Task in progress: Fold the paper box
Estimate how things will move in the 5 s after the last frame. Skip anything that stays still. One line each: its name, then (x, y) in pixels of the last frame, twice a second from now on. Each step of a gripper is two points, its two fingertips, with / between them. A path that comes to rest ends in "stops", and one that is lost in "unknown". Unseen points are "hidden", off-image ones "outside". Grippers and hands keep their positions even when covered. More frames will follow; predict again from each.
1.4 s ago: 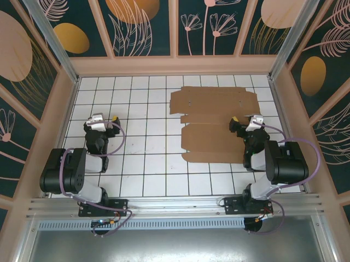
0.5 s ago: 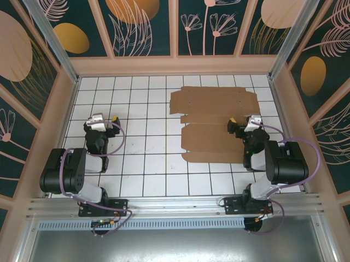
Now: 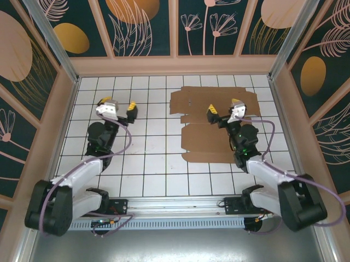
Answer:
brown cardboard box blank: (214, 123) (212, 123) (210, 123) (203, 124) (183, 130) (180, 130) (180, 130) (180, 130) (180, 129) stops
robot's left gripper: (111, 98)/(132, 101) (135, 105)/(154, 102) (141, 121)/(157, 114) (140, 119)/(157, 114) (147, 116)/(160, 113) (171, 109)/(171, 109) (165, 119)/(165, 119) (165, 123)/(165, 123) stops
robot's right gripper: (213, 105)/(233, 100) (217, 94)/(234, 98) (206, 128)/(224, 131) (193, 133)/(209, 133) (170, 129)/(184, 132) (206, 108)/(215, 117) (212, 116)/(218, 128) (214, 113)/(216, 125) (217, 109)/(219, 121) (223, 107)/(220, 118) (222, 106)/(222, 111)

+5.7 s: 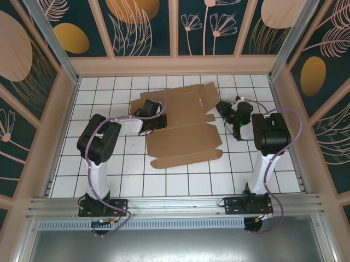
brown cardboard box blank: (180, 124) (196, 114) (201, 118) (205, 122) (205, 122) (205, 122) (204, 121) (204, 118) (218, 107) (257, 67) (223, 87)
robot's left gripper: (165, 122)/(165, 122) (152, 106)/(156, 105) (134, 107)/(139, 106) (141, 109)/(147, 109) (186, 128)/(186, 128) (184, 132)/(184, 132) (184, 132)/(184, 132) (184, 131)/(184, 131) (172, 113)/(178, 114) (137, 106)/(148, 106) (121, 100)/(133, 98)
robot's right gripper: (217, 103)/(218, 104) (232, 84)/(233, 84) (247, 27)/(250, 28) (223, 70)/(232, 71) (246, 106)/(249, 118) (242, 107)/(242, 120) (241, 105)/(241, 112) (240, 105)/(240, 106) (246, 96)/(247, 96) (258, 26)/(258, 26) (171, 109)/(175, 107)

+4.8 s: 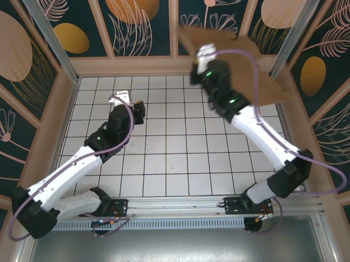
brown cardboard box blank: (236, 68) (202, 116) (201, 116) (197, 117) (186, 123) (181, 130) (182, 130) (181, 130) (180, 131) (179, 133) (178, 133)
robot's left gripper: (127, 103)/(139, 102) (124, 95)/(137, 93) (183, 101)/(183, 101) (186, 118)/(186, 118) (174, 113)/(174, 113) (172, 101)/(172, 101) (159, 132)/(159, 132) (156, 126)/(156, 126) (155, 107)/(155, 107) (156, 104)/(156, 104) (153, 107)/(153, 107)
robot's right gripper: (197, 61)/(197, 60) (148, 127)/(162, 121) (218, 103)/(218, 103) (222, 124)/(223, 124) (183, 146)/(183, 146) (178, 126)/(182, 128) (191, 131)/(197, 131) (185, 136)/(192, 136) (187, 123)/(198, 124) (216, 123)/(232, 129) (213, 128)/(228, 135)

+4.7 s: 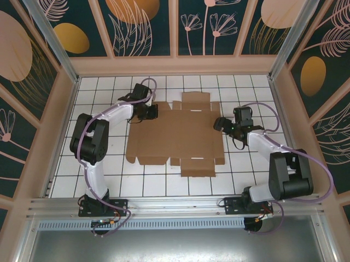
brown cardboard box blank: (178, 133) (178, 133) (178, 133) (177, 133) (177, 133) (176, 129) (178, 124) (183, 122) (186, 121) stops
robot's left gripper: (156, 115)/(156, 115) (156, 115)/(156, 115) (157, 118)/(157, 118) (157, 118)/(157, 118) (157, 118)/(157, 118) (163, 122)/(163, 122) (166, 126)/(167, 126) stops
robot's right gripper: (217, 125)/(232, 131) (213, 128)/(226, 136) (211, 125)/(222, 133) (208, 130)/(212, 133) (213, 130)/(215, 130) (213, 121)/(213, 121) (210, 118)/(211, 118) (207, 118)/(208, 118) (216, 119)/(223, 122) (216, 120)/(222, 124) (218, 121)/(224, 125)

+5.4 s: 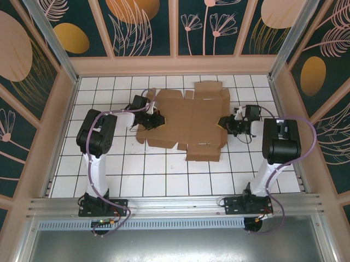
brown cardboard box blank: (186, 120) (191, 104) (185, 105) (187, 116) (189, 119) (190, 118) (189, 118) (188, 118) (185, 120) (181, 121) (179, 122)
robot's left gripper: (165, 123)/(166, 123) (181, 132)/(181, 132) (161, 104)/(161, 104) (153, 128)/(153, 128) (149, 132)/(149, 131) (150, 130)/(151, 130) (151, 129)/(151, 129) (150, 129)/(150, 129) (147, 126)/(147, 126) stops
robot's right gripper: (216, 123)/(218, 125) (218, 102)/(220, 102) (208, 93)/(210, 93) (199, 96)/(203, 94) (218, 100)/(230, 100) (220, 100)/(229, 103) (214, 104)/(218, 107) (211, 106)/(217, 109) (214, 111)/(216, 112) (209, 113)/(211, 117) (210, 119)/(210, 119)

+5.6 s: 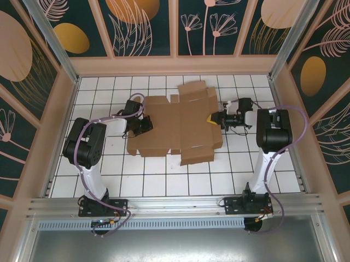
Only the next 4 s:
brown cardboard box blank: (177, 124) (179, 118) (180, 111) (181, 109) (182, 123) (182, 130) (178, 127) (171, 127) (172, 129)
robot's left gripper: (151, 128)/(152, 128) (152, 127)/(152, 127) (180, 138)/(180, 138) (164, 106)/(165, 106) (155, 140)/(155, 140) (156, 141)/(156, 141) (155, 137)/(155, 137) (148, 104)/(154, 101) (144, 101)/(150, 96)
robot's right gripper: (207, 120)/(208, 122) (206, 120)/(207, 120) (203, 92)/(204, 92) (202, 100)/(202, 99) (196, 111)/(196, 111) (182, 118)/(182, 117) (180, 119)/(181, 117) (177, 105)/(179, 103) (176, 105)/(177, 103)

